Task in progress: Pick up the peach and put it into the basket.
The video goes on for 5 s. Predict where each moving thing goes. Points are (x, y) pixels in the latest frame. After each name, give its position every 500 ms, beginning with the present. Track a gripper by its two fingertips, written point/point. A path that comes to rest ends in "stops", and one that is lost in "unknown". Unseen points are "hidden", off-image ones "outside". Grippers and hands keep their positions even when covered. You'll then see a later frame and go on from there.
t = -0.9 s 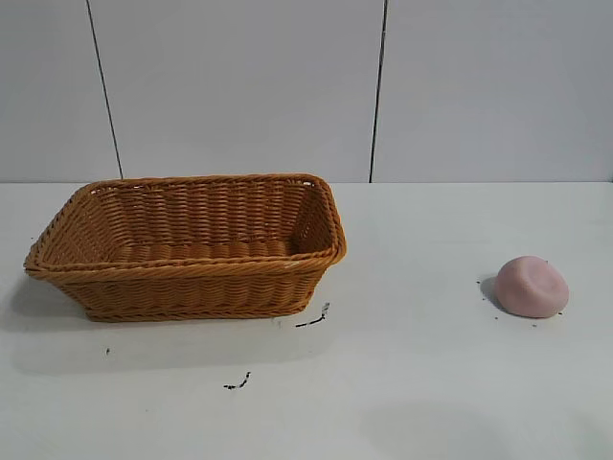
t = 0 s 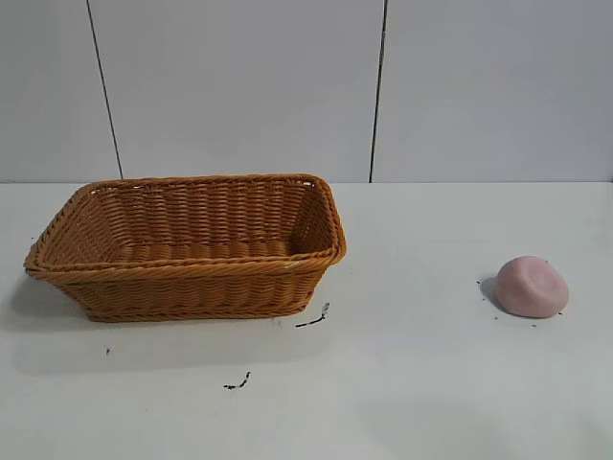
pink peach: (531, 287) (531, 287) (531, 287) (531, 287) (531, 287) (532, 281) (541, 187) (457, 85) (290, 121) (216, 227) (214, 252)
black robot gripper: outside outside outside (501, 259)/(594, 259) (487, 286)/(576, 285) (515, 284)/(552, 277) (535, 193)/(550, 182) (452, 92)/(466, 80) (285, 128)/(298, 117) (213, 235)/(225, 224) (172, 194)/(239, 177)

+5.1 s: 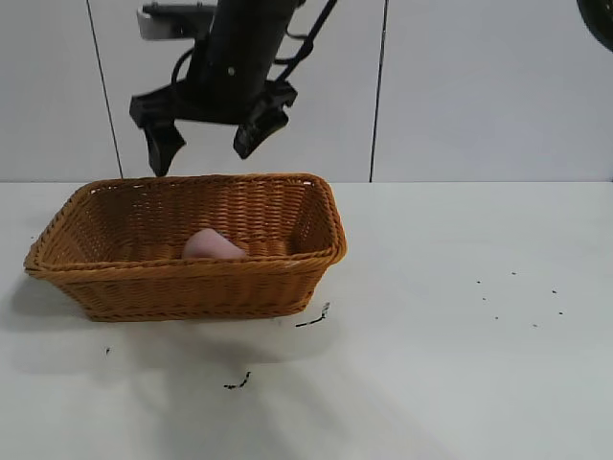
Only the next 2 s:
black robot gripper: (160, 176)/(242, 158) (271, 98)/(349, 94) (435, 92)/(511, 93) (501, 44)/(596, 48) outside

